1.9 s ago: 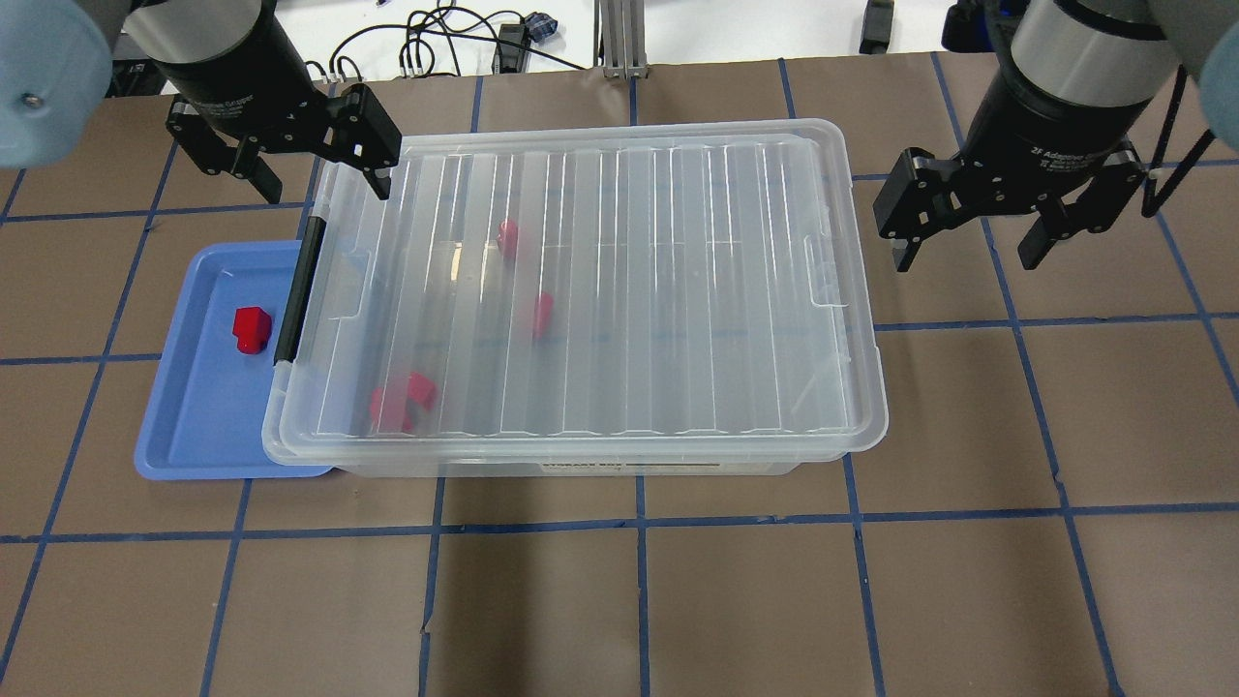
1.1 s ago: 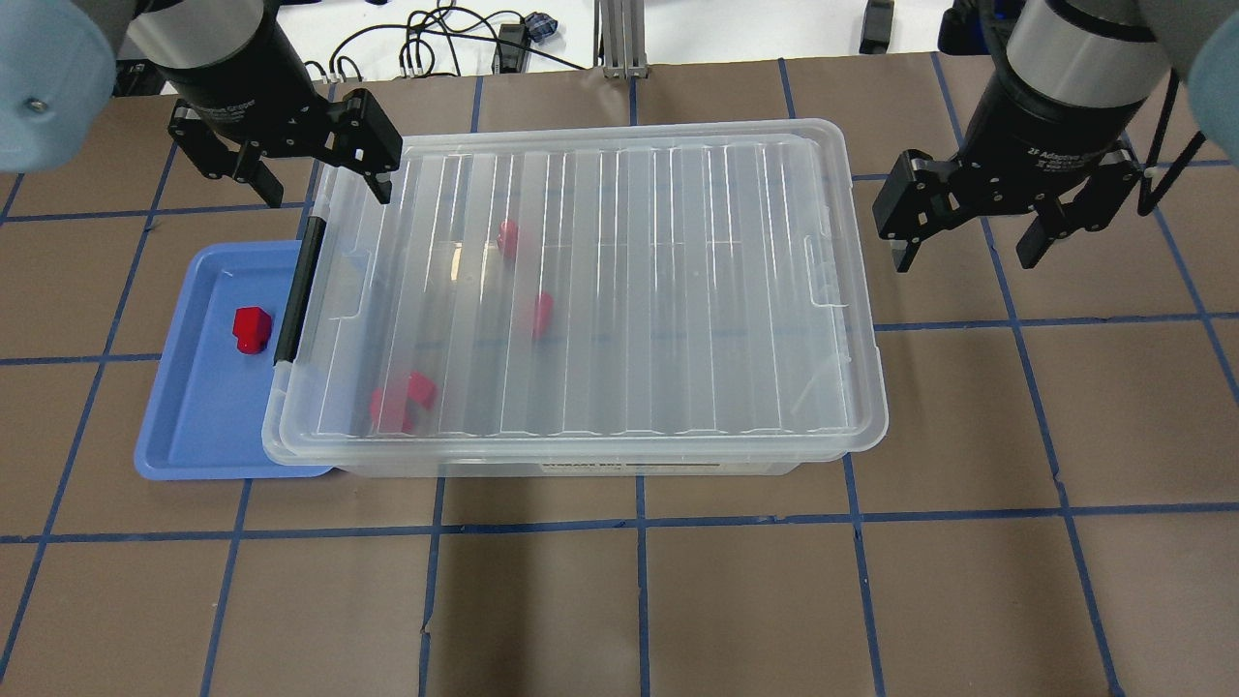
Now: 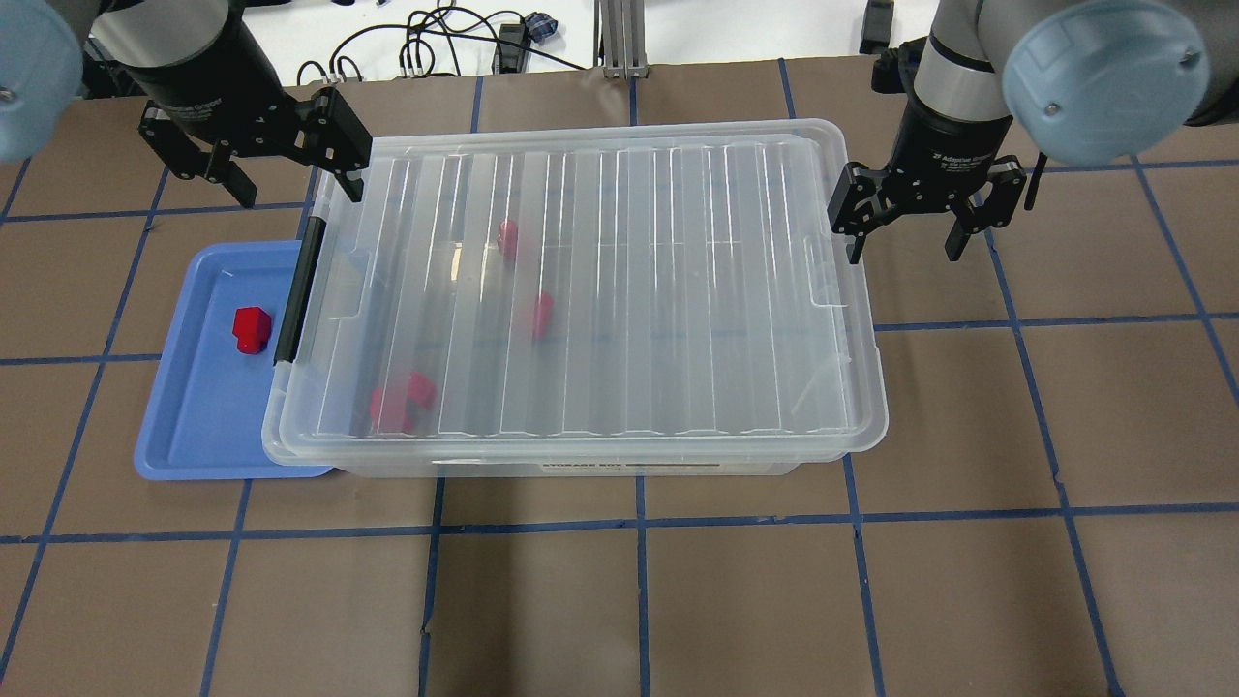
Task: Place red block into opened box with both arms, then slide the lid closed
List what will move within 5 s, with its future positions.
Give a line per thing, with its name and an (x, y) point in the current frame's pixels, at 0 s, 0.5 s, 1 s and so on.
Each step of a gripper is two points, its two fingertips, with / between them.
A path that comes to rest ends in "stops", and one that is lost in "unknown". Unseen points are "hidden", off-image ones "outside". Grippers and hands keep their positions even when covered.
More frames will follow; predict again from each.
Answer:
red block: (252, 329) (252, 329) (252, 329) (251, 329) (251, 329) (250, 329) (236, 305) (257, 222) (333, 223) (410, 248) (422, 288)
clear plastic lid: (581, 288) (581, 288) (581, 288) (596, 288) (626, 286) (656, 285) (708, 283) (758, 279) (770, 279) stops
robot's left gripper: (256, 199)/(354, 194) (176, 208)/(263, 210) (147, 248)/(214, 253) (191, 295)/(252, 297) (215, 317)/(273, 317) (235, 322)/(273, 322) (220, 283)/(244, 284) (235, 206)/(262, 207) (350, 213)/(380, 211) (401, 246)/(429, 244) (416, 293)/(442, 290)
robot's right gripper: (856, 258)/(947, 256) (845, 247)/(931, 245) (835, 254)/(917, 253) (845, 252)/(927, 250) (882, 243)/(964, 243) (922, 235)/(1005, 231) (976, 229)/(1060, 224) (1017, 226)/(1101, 217) (1038, 219)/(1123, 208) (1046, 221)/(1130, 207) (1062, 224)/(1146, 209)

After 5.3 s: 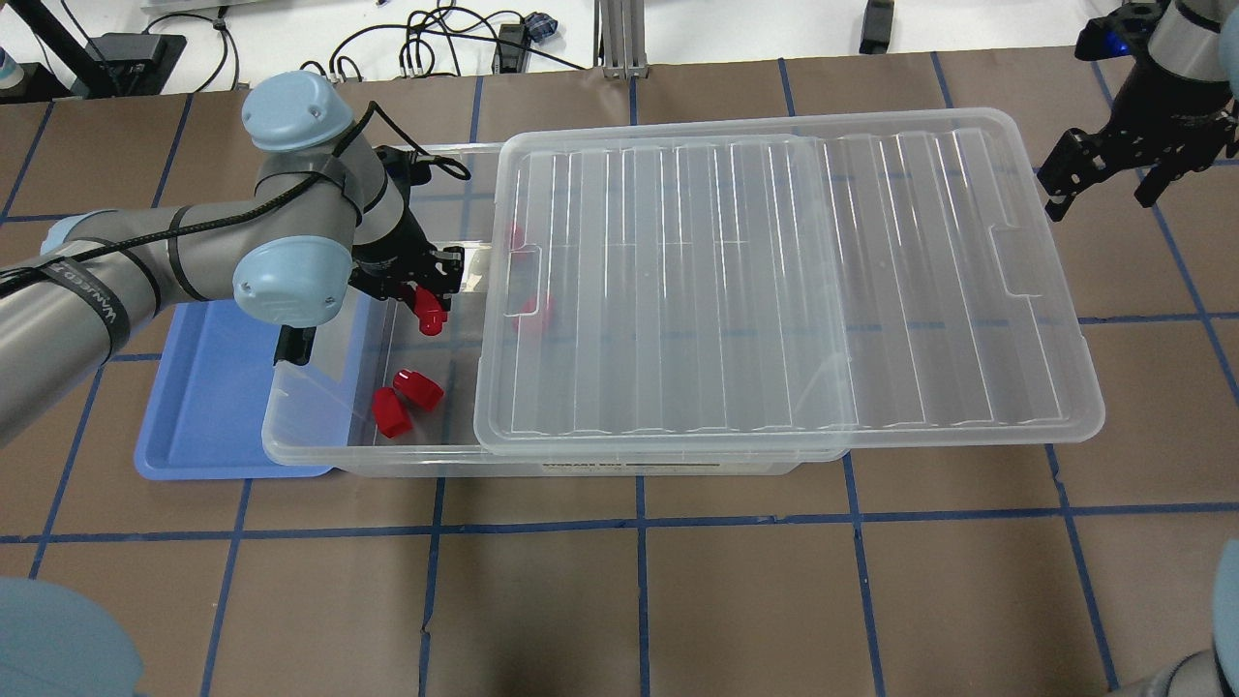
red block: (428, 308) (437, 324) (449, 327) stops
clear plastic lid: (774, 279) (774, 279) (775, 279) (780, 279) (788, 277) (790, 277) (790, 277) (790, 277) (787, 277) (769, 279) (721, 281)
robot's left gripper: (420, 306)/(445, 303) (427, 322)/(452, 319) (420, 310)/(456, 307) (383, 267)/(455, 260) (352, 229)/(432, 221) (322, 215)/(411, 206) stops
robot's right gripper: (1055, 215)/(1139, 202) (1033, 222)/(1113, 214) (1030, 232)/(1108, 223) (1034, 231)/(1112, 221) (1045, 231)/(1125, 220) (1059, 216)/(1143, 204) (1107, 223)/(1197, 214) (1113, 236)/(1202, 230) (1082, 240)/(1167, 232) (1054, 240)/(1138, 232) (1008, 236)/(1093, 229)

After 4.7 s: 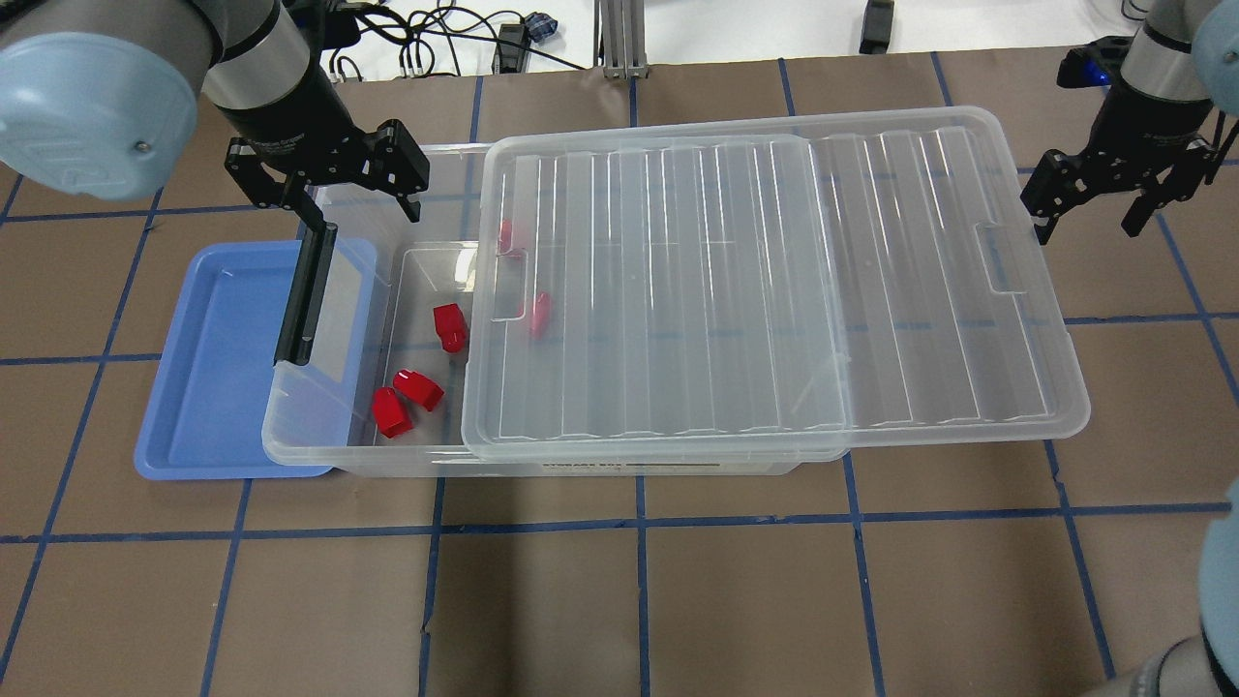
clear plastic lid: (757, 279) (697, 282) (657, 284) (620, 285) (593, 287) stops
robot's left gripper: (324, 223)/(413, 214) (325, 223)/(414, 213) (317, 218)/(408, 209) (309, 215)/(401, 207) (309, 219)/(401, 211) (305, 217)/(398, 209) (303, 217)/(396, 209) (301, 214)/(395, 206) (301, 213)/(395, 204) (300, 220)/(395, 213) (299, 223)/(393, 217)
robot's right gripper: (1041, 239)/(1126, 231) (982, 234)/(1066, 229) (918, 232)/(1002, 233) (881, 235)/(965, 236) (873, 236)/(957, 237) (871, 231)/(955, 235) (908, 205)/(1009, 210) (912, 229)/(1024, 231) stops

